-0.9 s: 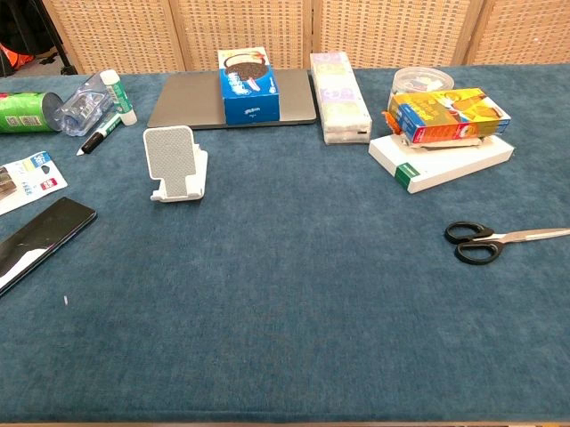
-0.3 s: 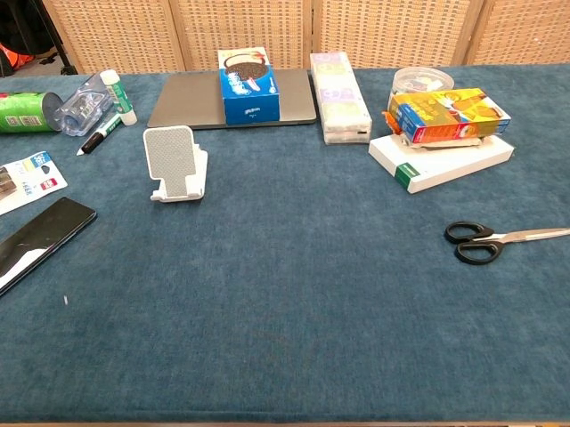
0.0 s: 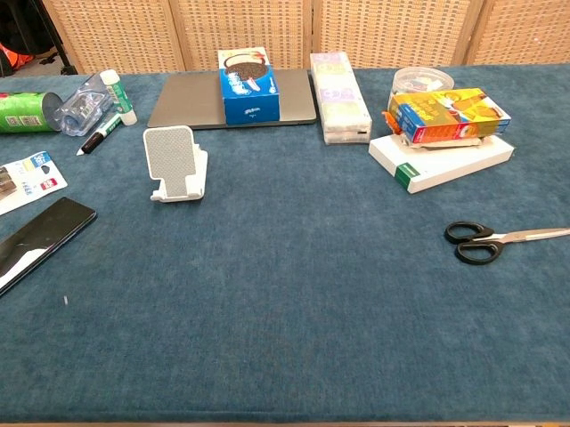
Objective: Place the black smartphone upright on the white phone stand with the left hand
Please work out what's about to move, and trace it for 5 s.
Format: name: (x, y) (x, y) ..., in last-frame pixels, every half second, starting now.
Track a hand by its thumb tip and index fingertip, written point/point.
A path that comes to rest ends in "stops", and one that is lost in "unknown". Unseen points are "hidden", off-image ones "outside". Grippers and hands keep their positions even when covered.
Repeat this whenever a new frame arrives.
black smartphone: (31, 245) (31, 245) (31, 245) (53, 257) (67, 261) (67, 261) (67, 261) (68, 253) (73, 211) (93, 127) (136, 97)
left robot hand: outside (0, 254)/(13, 163) (0, 262)/(49, 172) (9, 286)/(88, 197) (28, 289)/(114, 222) (31, 285)/(126, 230) (30, 288)/(115, 252) (35, 284)/(109, 247) (43, 244)/(110, 207) (64, 160)/(132, 136) (104, 136)/(174, 127)

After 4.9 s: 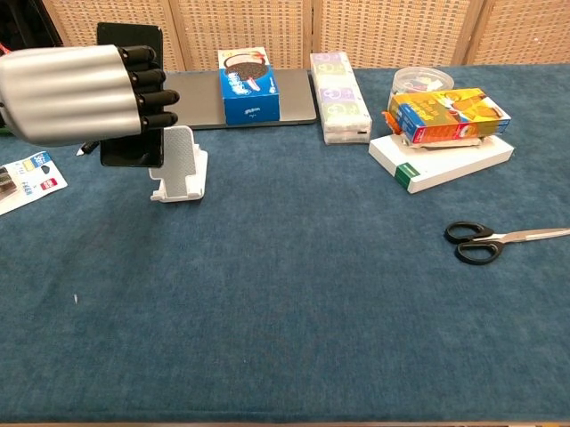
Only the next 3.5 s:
black smartphone: (131, 95) (156, 106) (159, 111) (166, 117) (172, 125) (171, 131) stops
left robot hand: (98, 133)/(169, 124) (126, 145)/(191, 139) (131, 150)/(194, 145) (139, 155)/(201, 149) (144, 161)/(209, 153) (141, 163)/(226, 147) (136, 160)/(243, 131) (93, 146)/(188, 71)

